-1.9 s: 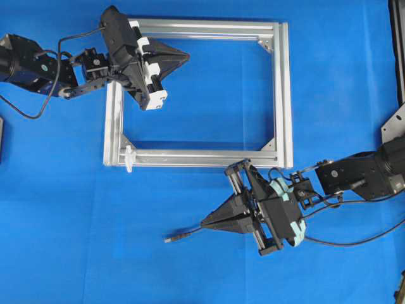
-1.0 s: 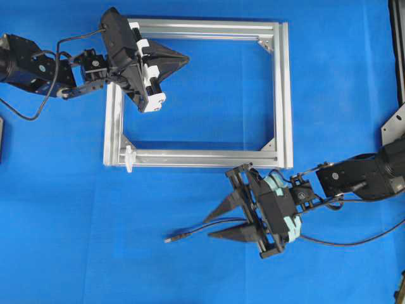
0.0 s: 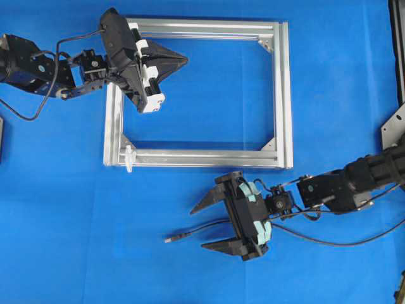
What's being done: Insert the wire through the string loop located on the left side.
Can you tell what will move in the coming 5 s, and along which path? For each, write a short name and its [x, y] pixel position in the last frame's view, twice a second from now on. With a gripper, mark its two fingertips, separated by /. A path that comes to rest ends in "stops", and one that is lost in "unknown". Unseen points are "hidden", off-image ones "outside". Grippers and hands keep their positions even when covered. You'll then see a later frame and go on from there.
black wire with plug: [286, 231] [286, 231] [286, 231] [286, 230] [286, 229] [286, 228] [286, 228] [286, 224] [285, 208] [285, 192] [279, 189]
robot's right gripper: [204, 252]/[193, 212] [202, 248]/[194, 217] [199, 232]/[199, 232] [201, 232]/[201, 231] [204, 231]/[203, 230] [204, 231]/[204, 230] [204, 231]/[204, 230] [204, 231]/[204, 230] [199, 203]/[198, 202] [199, 165]/[199, 164] [188, 164]/[188, 163]

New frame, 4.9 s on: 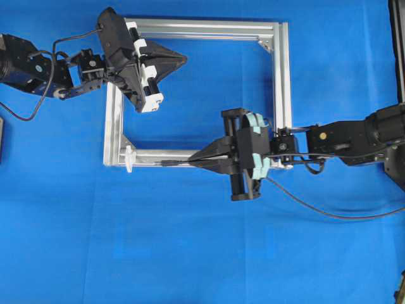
black wire with plug: [281, 187] [269, 194] [268, 194] [268, 194] [268, 194] [264, 192] [257, 188] [251, 187] stops
robot's left gripper: [186, 58]/[187, 60] [186, 58]/[187, 60] [186, 58]/[187, 60] [186, 58]/[187, 60] [186, 58]/[187, 60] [186, 58]/[187, 60] [186, 58]/[187, 60] [186, 58]/[187, 61] [177, 61]/[178, 63] [119, 68]/[120, 71] [103, 80]/[104, 83]
robot's right gripper: [193, 164]/[193, 163] [171, 166]/[171, 165] [170, 166]/[170, 165] [170, 164]/[170, 164] [170, 165]/[170, 164] [170, 164]/[170, 164] [156, 160]/[156, 159] [133, 160]/[133, 159] stops

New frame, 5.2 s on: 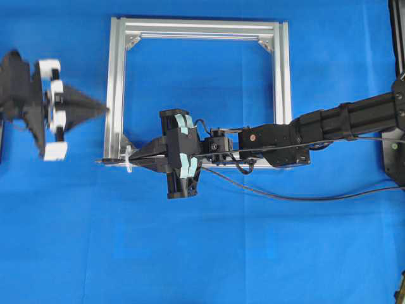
black wire with plug: [249, 189] [249, 189] [249, 189] [249, 189] [249, 189] [249, 189] [249, 188] [249, 188] [247, 188] [233, 193] [212, 195]
robot's left gripper: [107, 108]/[107, 111] [104, 149]/[103, 152] [106, 134]/[101, 168] [111, 132]/[105, 176] [126, 140]/[121, 182] [125, 140]/[121, 181] [124, 157]/[123, 162] [124, 156]/[123, 162] [123, 156]/[122, 161] [89, 152]/[89, 157] [45, 142]/[43, 148]
robot's right gripper: [131, 160]/[131, 159] [132, 160]/[132, 159] [132, 160]/[132, 159] [132, 159]/[132, 159] [132, 160]/[132, 159] [132, 160]/[132, 159] [132, 159]/[132, 158] [132, 166]/[132, 150] [134, 180]/[135, 137] stops

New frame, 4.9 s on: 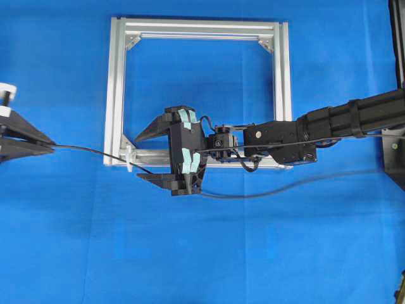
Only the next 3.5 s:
black wire with plug: [214, 196] [205, 189] [200, 187] [203, 191] [211, 189] stops
robot's left gripper: [53, 145]/[51, 151] [15, 133]/[13, 140] [17, 132]/[15, 138] [23, 114]/[9, 160] [23, 114]/[9, 160] [23, 114]/[9, 160] [22, 112]/[9, 159] [30, 112]/[17, 158]
robot's right gripper: [136, 179]/[137, 135] [136, 178]/[137, 135] [136, 178]/[137, 135] [136, 178]/[137, 135] [129, 173]/[131, 126] [133, 162]/[135, 108] stops

